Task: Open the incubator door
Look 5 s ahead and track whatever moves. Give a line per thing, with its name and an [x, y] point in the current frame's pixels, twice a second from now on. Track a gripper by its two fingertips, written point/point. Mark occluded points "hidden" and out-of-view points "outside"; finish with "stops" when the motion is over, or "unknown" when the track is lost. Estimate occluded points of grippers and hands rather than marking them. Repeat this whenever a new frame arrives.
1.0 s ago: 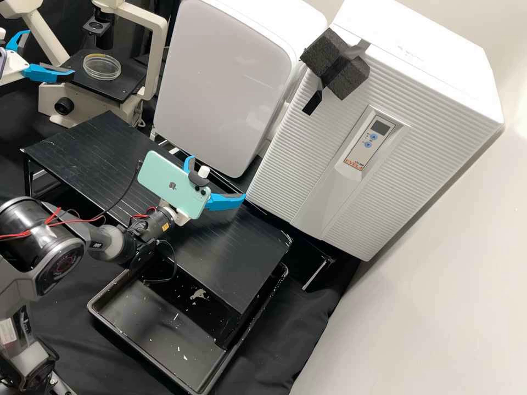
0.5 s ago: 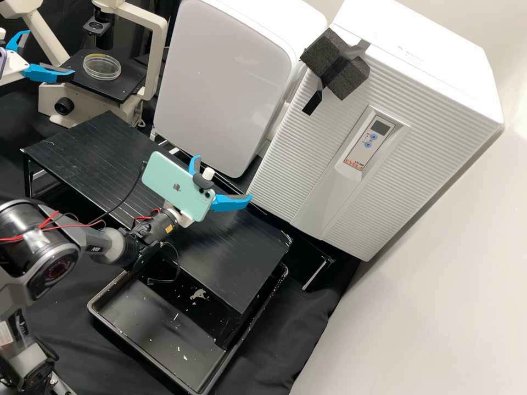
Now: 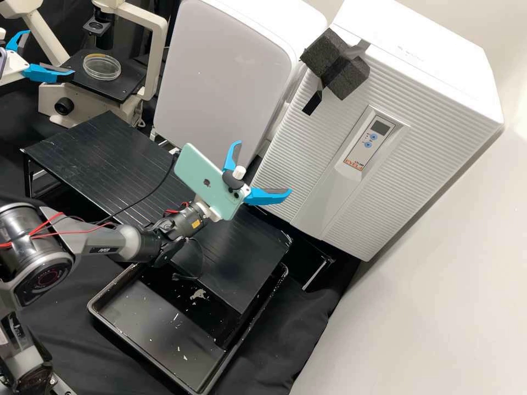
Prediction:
right gripper: [240, 142]/[291, 190] [254, 125]/[307, 176] [269, 109]/[322, 163] [275, 107]/[326, 157] [281, 110]/[323, 151] [285, 112]/[321, 148] [284, 114]/[316, 145] [281, 115]/[312, 143] [276, 107]/[309, 139] [270, 100]/[306, 135] [272, 104]/[308, 140]

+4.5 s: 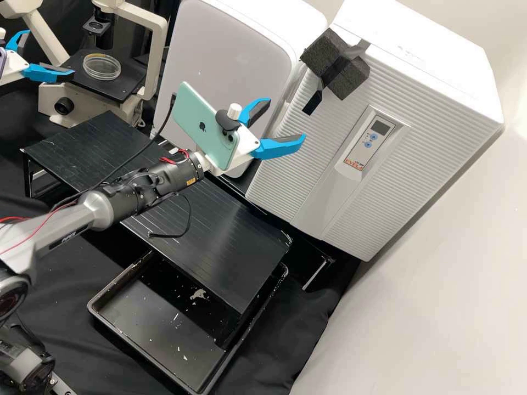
white ribbed incubator door: [361, 153] [361, 153] [361, 153] [361, 153] [361, 153] [361, 153] [361, 156] [361, 160] [362, 167] [363, 172] [366, 179]
right gripper: [270, 100]/[306, 135] [272, 104]/[308, 140] [274, 108]/[311, 144] [277, 113]/[312, 147] [280, 116]/[308, 143] [282, 118]/[305, 140] [280, 124]/[302, 144] [277, 134]/[297, 153] [277, 146]/[296, 168] [280, 157]/[306, 189] [275, 154]/[309, 196]

